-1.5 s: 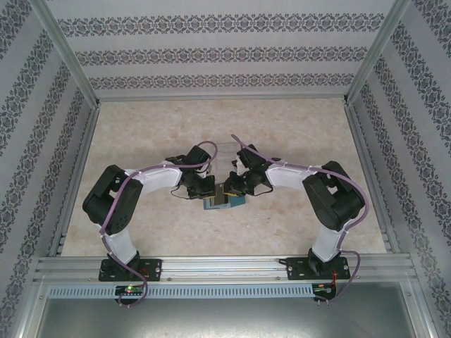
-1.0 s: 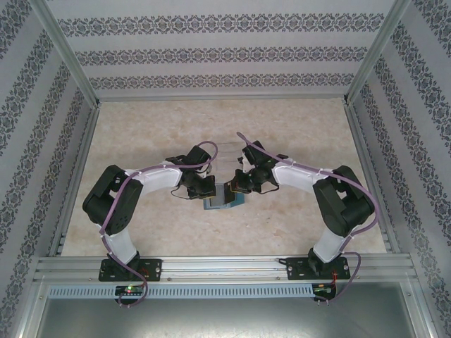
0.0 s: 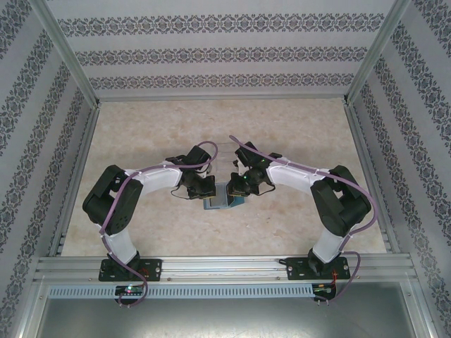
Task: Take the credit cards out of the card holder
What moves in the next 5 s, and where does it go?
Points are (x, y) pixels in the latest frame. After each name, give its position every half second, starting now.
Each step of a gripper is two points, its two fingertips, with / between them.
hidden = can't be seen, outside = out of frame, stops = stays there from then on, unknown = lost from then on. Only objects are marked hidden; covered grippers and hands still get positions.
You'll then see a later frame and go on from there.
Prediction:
black credit card: (231, 194) (232, 186) (232, 178) (232, 169) (231, 159) (231, 157) (230, 164) (229, 158) (229, 156) (229, 160) (230, 165)
robot's left gripper: (213, 196)/(214, 196) (211, 195)/(212, 195) (209, 189)/(211, 188) (201, 196)/(203, 195) (197, 196)/(199, 196) stops
robot's right gripper: (231, 193)/(233, 194) (233, 190)/(234, 190) (234, 177)/(235, 176) (238, 170)/(239, 169) (237, 156)/(237, 156) (235, 155)/(235, 154) (234, 163)/(234, 163) (233, 156)/(233, 156) (232, 154)/(232, 154) (233, 158)/(233, 158) (233, 164)/(233, 164)

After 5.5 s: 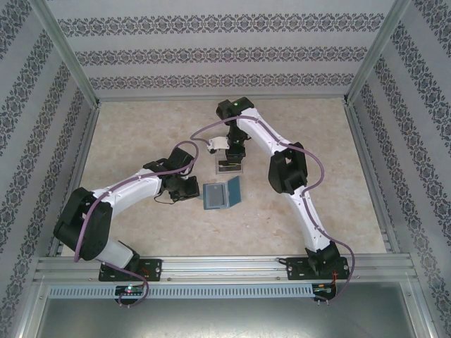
robot's left gripper: (194, 195)/(196, 195) (197, 190)/(199, 190) (202, 190)/(203, 190) (204, 194)/(205, 194) stops
robot's right gripper: (233, 163)/(233, 160) (233, 152)/(233, 148) (228, 157)/(230, 155) (217, 175)/(219, 175) (210, 185)/(215, 186) (212, 188)/(218, 189) (215, 191)/(224, 192) (214, 191)/(227, 192) (221, 192)/(227, 192) (230, 190)/(237, 190) (236, 187)/(244, 187)

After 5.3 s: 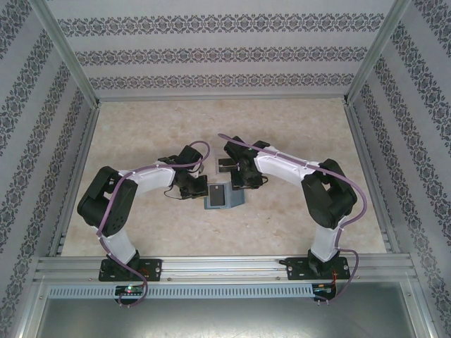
robot's left gripper: (206, 195)/(206, 195) (208, 192)/(208, 192) (213, 192)/(214, 192) (214, 193)/(214, 193) (214, 193)/(214, 193) (214, 193)/(214, 193) (214, 194)/(214, 194) (213, 194)/(213, 194) (215, 191)/(215, 191) (217, 194)/(217, 194) (217, 194)/(217, 194)
robot's right gripper: (238, 188)/(247, 187) (228, 181)/(235, 182) (227, 192)/(233, 192) (227, 191)/(233, 192) (221, 189)/(226, 190) (221, 190)/(225, 191) (223, 191)/(228, 192) (226, 190)/(232, 191) stops

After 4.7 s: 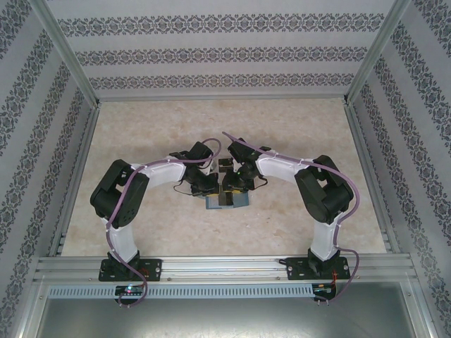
black credit card: (225, 195) (225, 195) (225, 195) (224, 194) (224, 194) (227, 194) (230, 194) (233, 194) (235, 193) (235, 190) (235, 180)
robot's left gripper: (217, 194)/(217, 194) (217, 194)/(217, 194) (217, 194)/(217, 194) (217, 194)/(217, 194) (217, 194)/(217, 194) (217, 194)/(217, 194) (217, 194)/(217, 194) (217, 194)/(217, 194) (217, 194)/(217, 194) (215, 191)/(215, 191) (208, 194)/(208, 194)
robot's right gripper: (226, 190)/(233, 191) (227, 191)/(234, 192) (227, 190)/(234, 192) (224, 187)/(228, 188) (228, 188)/(229, 189) (237, 187)/(237, 187) (239, 186)/(240, 186) (233, 189)/(237, 189) (235, 190)/(236, 190) (236, 187)/(236, 188) (236, 177)/(237, 177)

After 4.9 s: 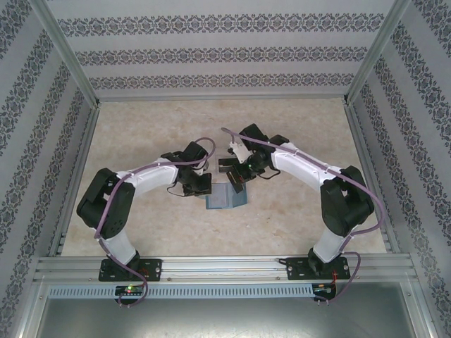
black credit card: (235, 182) (236, 167) (231, 161) (229, 161) (229, 161) (228, 160) (228, 157) (229, 160) stops
robot's left gripper: (209, 193)/(209, 193) (200, 197)/(201, 197) (190, 199)/(193, 198) (187, 199)/(190, 198) (187, 199)/(190, 198) (187, 198)/(190, 198) (187, 199)/(190, 198) (188, 198)/(190, 197) (188, 199)/(191, 198) (190, 198)/(192, 197) (197, 187)/(199, 186)
robot's right gripper: (236, 179)/(236, 179) (238, 165)/(238, 165) (234, 157)/(234, 156) (234, 158)/(234, 157) (231, 164)/(230, 164) (229, 158)/(229, 158) (230, 155)/(230, 154) (230, 158)/(230, 158) (229, 163)/(229, 162) (232, 159)/(232, 156) (232, 149)/(234, 144)

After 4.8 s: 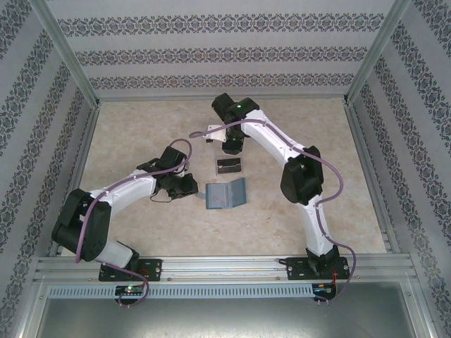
robot's left gripper: (194, 192)/(196, 191) (203, 186)/(205, 185) (211, 189)/(212, 188) (210, 192)/(210, 192) stops
robot's right gripper: (231, 151)/(233, 146) (233, 152)/(237, 150) (228, 174)/(231, 174) (215, 186)/(219, 187) (213, 192)/(219, 193) (216, 190)/(225, 192) (217, 191)/(229, 193) (224, 192)/(228, 193) (228, 191)/(230, 191) (232, 190)/(234, 190) (242, 191)/(248, 190)

